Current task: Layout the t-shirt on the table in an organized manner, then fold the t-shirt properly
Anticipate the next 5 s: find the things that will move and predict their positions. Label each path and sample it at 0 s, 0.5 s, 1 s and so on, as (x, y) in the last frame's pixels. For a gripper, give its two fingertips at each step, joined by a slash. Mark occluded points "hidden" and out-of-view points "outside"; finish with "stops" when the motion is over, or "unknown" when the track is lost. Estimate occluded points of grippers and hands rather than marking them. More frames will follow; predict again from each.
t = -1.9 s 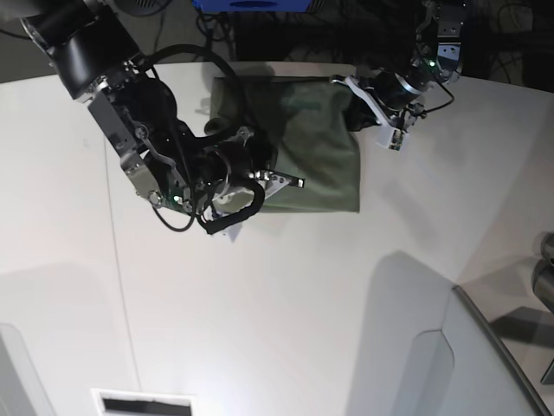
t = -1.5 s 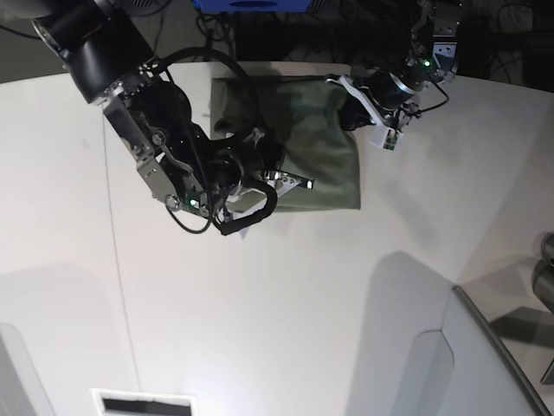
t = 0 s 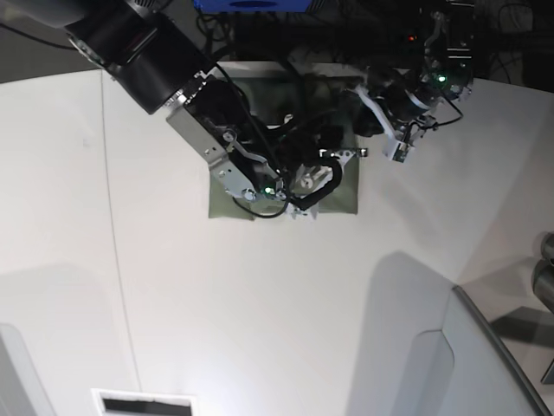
robot's left gripper: (361, 135)/(361, 135) (432, 128)/(431, 128) (389, 137)/(388, 137) (362, 138)/(362, 138) (362, 137)/(362, 137) (367, 134)/(367, 133) (418, 123)/(418, 123) (444, 114)/(443, 114) (413, 121)/(412, 121) (313, 160)/(313, 160) (323, 135)/(323, 135)
robot's right gripper: (338, 149)/(315, 147) (271, 174)/(269, 173) (218, 165)/(217, 165) (237, 176)/(237, 176) (273, 168)/(272, 168) (302, 188)/(302, 188) (335, 209)/(335, 209) (281, 125)/(281, 125) (270, 113)/(270, 113) (221, 134)/(220, 134) (211, 128)/(211, 128)

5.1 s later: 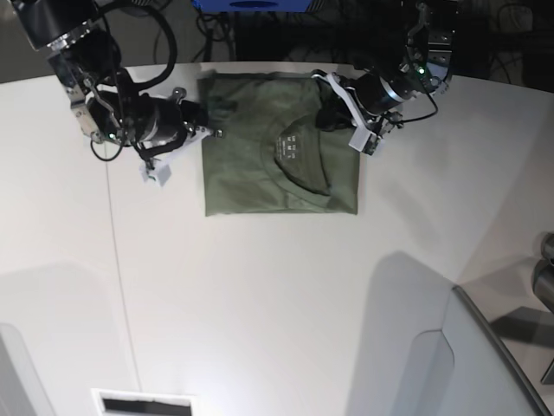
robot's left gripper: (321, 131)/(321, 131) (363, 160)/(363, 160) (399, 115)/(399, 115) (395, 115)/(395, 115) (378, 164)/(359, 160) (346, 149)/(321, 141) (398, 144)/(363, 142) (359, 153)/(326, 151) (330, 152)/(311, 152) (309, 152)/(304, 152) (310, 161)/(307, 160)
robot's right gripper: (205, 128)/(205, 128) (218, 164)/(218, 164) (220, 215)/(219, 215) (225, 222)/(225, 222) (200, 170)/(200, 170) (198, 160)/(197, 159) (196, 158)/(196, 158) (196, 158)/(196, 158) (196, 157)/(196, 157) stops

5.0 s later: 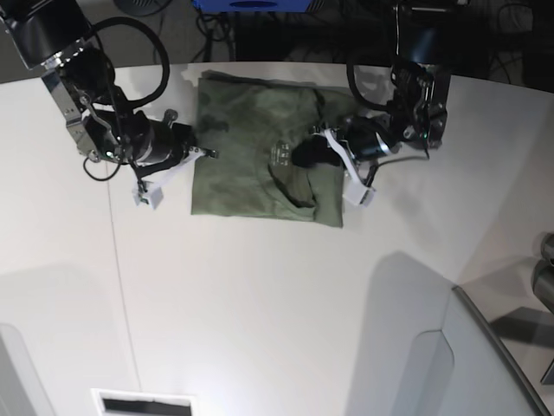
green t-shirt: (272, 149) (278, 157) (283, 164) (279, 172) (267, 170) (253, 162) (249, 162) (251, 169) (253, 178) stops
robot's left gripper: (310, 161)/(307, 160) (311, 172)/(308, 169) (306, 194)/(304, 190) (281, 200)/(281, 196) (261, 194)/(261, 189) (248, 189)/(248, 184) (243, 185)/(243, 181) (243, 209)/(243, 176) (242, 249)/(243, 213) (242, 263)/(240, 238) (263, 125)/(263, 125)
robot's right gripper: (196, 153)/(196, 153) (165, 159)/(164, 159) (128, 183)/(128, 183) (108, 183)/(108, 183) (109, 183)/(109, 183) (109, 183)/(109, 183) (110, 179)/(109, 179) (110, 179)/(109, 179) (110, 180)/(109, 179) (113, 178)/(113, 178) (212, 160)/(212, 160)

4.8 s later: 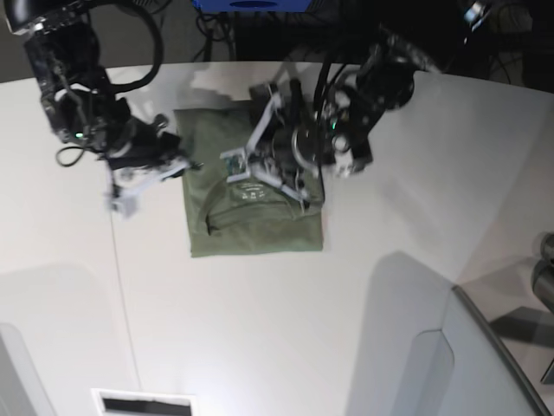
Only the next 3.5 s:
robot's left gripper: (257, 157)/(257, 157) (281, 125)/(281, 125) (286, 119)/(286, 119) (285, 133)/(285, 133) (370, 139)/(370, 139) (397, 58)/(397, 58) outside (345, 15)/(345, 14)
robot's right gripper: (184, 173)/(184, 173) (231, 142)/(230, 142) (220, 137)/(220, 137) (228, 133)/(228, 133) (153, 162)/(152, 162) (132, 62)/(132, 62) outside (132, 4)/(132, 4)

